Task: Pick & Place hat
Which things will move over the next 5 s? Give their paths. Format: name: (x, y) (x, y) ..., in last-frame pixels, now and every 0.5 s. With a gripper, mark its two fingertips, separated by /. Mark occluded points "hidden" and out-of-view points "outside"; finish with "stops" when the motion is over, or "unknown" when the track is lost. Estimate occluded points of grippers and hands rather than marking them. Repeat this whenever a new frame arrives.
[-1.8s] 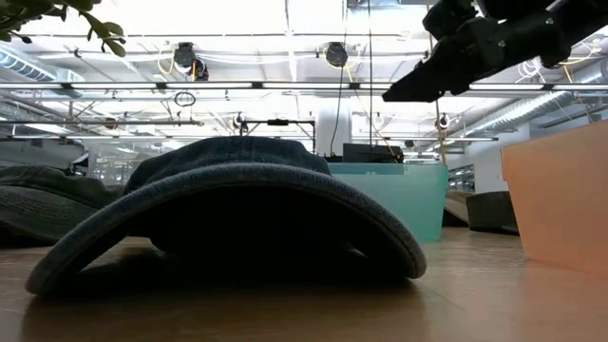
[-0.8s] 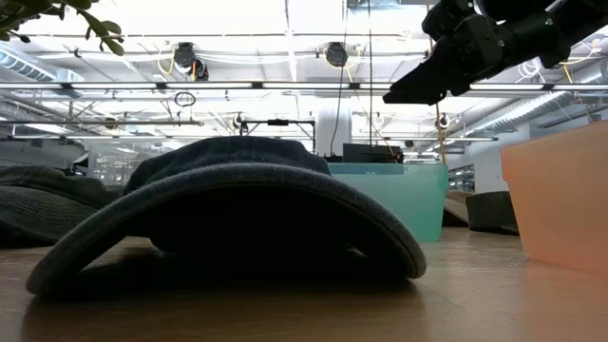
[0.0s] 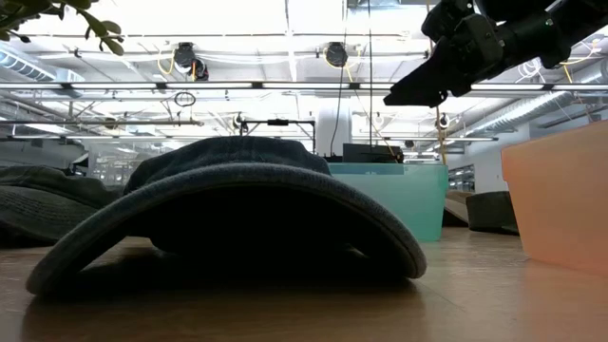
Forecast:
blue denim cap: hidden hidden hidden (115, 61) (251, 74) (317, 87) (325, 84) (323, 85) (321, 87) (370, 84) (492, 40)
robot's left gripper: outside outside outside (99, 56)/(98, 56) (242, 68)/(242, 68) (308, 74)/(308, 73) (315, 61)/(315, 61) (313, 62)/(312, 62) (314, 57)/(314, 57) (299, 8)/(297, 6) outside
robot's right gripper: (390, 99)/(386, 107) (390, 98)/(385, 106) (382, 76)/(378, 87) (383, 23)/(376, 34) (383, 20)/(378, 25) (342, 18)/(336, 17) (319, 49)/(317, 44) (331, 78)/(327, 73) (331, 78)/(331, 78) (383, 69)/(383, 69) outside

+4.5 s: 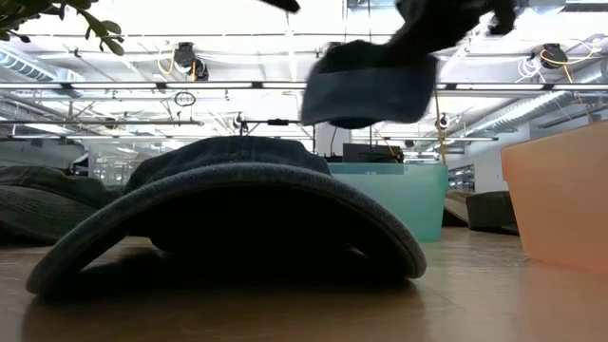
blue denim cap: (370, 84) (492, 40) (568, 62) hidden hidden hidden hidden hidden hidden hidden hidden
robot's left gripper: (299, 8)/(297, 6) outside outside outside outside outside outside outside outside outside outside
robot's right gripper: (383, 69)/(383, 69) outside outside outside outside outside outside outside outside outside outside

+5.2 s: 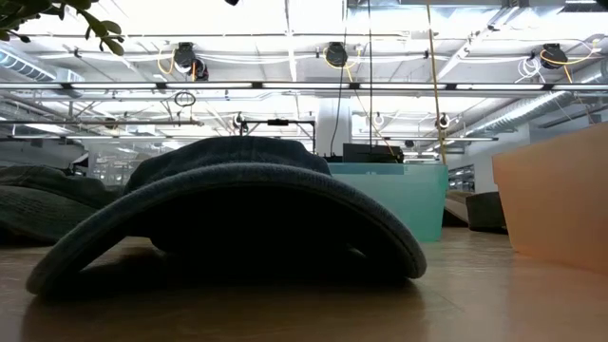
orange plastic bin: (559, 197) (560, 197) (561, 197) (565, 197) (574, 198) (582, 199) (587, 199) stops
robot's right gripper: outside outside outside outside outside outside outside outside outside (466, 93)/(464, 95) (545, 147)/(542, 147)

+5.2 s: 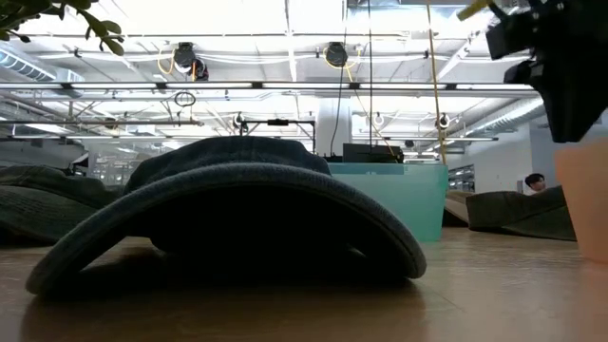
dark olive cap: (534, 213) (534, 213) (534, 213) (523, 211) (467, 138) (379, 123) (324, 155) (311, 165) (309, 170) stops
robot's left gripper: outside outside outside outside outside outside outside outside outside (290, 46)/(292, 41) (283, 134)/(284, 131)
robot's right gripper: (569, 153)/(559, 152) (575, 163)/(551, 163) outside/(587, 200) (569, 206)/(558, 205) (517, 133)/(516, 133) (381, 110)/(381, 110) (329, 137)/(329, 137) (328, 161)/(328, 161) (340, 137)/(332, 144) (345, 131)/(341, 135) (357, 125)/(354, 128)

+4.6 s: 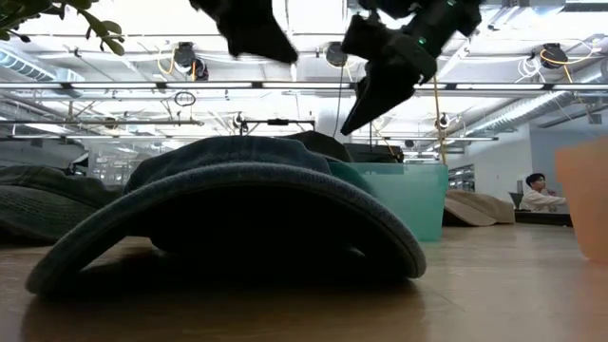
dark olive cap: (309, 171) (309, 172) (309, 178) (306, 185) hidden hidden hidden hidden hidden hidden hidden
robot's left gripper: (296, 68)/(298, 62) (282, 139)/(285, 136) (279, 167)/(280, 165) (272, 169)/(273, 169) (256, 176)/(257, 176) (249, 210)/(249, 211) (247, 169)/(247, 169) (258, 162)/(259, 162) (252, 164)/(253, 165) (240, 169)/(241, 170) (241, 167)/(242, 168)
robot's right gripper: (349, 136)/(345, 138) (348, 113)/(346, 118) (328, 159)/(326, 161) (344, 164)/(341, 168) (344, 191)/(341, 194) (348, 202)/(346, 205) (342, 162)/(340, 166) (327, 158)/(329, 160) (341, 199)/(342, 200) (350, 208)/(352, 209) (345, 166)/(346, 169)

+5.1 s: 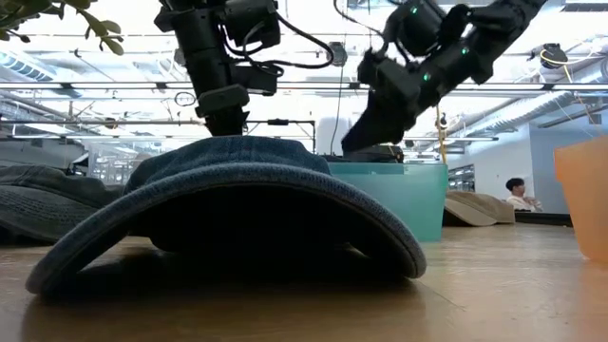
robot's left gripper: (242, 166)/(243, 167) (267, 160)/(269, 160) (256, 184)/(257, 186) (259, 161)/(260, 161) (263, 147)/(264, 146) (262, 147)/(263, 146) (261, 148)/(263, 146) (267, 107)/(270, 103) (269, 38)/(270, 30) (263, 28)/(262, 19) (263, 32)/(262, 24)
robot's right gripper: (344, 150)/(345, 154) (344, 137)/(344, 141) (344, 137)/(344, 142) (358, 167)/(360, 168) (356, 189)/(357, 190) (362, 194)/(363, 196) (358, 132)/(359, 136) (410, 164)/(419, 164) (425, 190)/(434, 190) (434, 206)/(441, 206) (435, 211)/(435, 211)

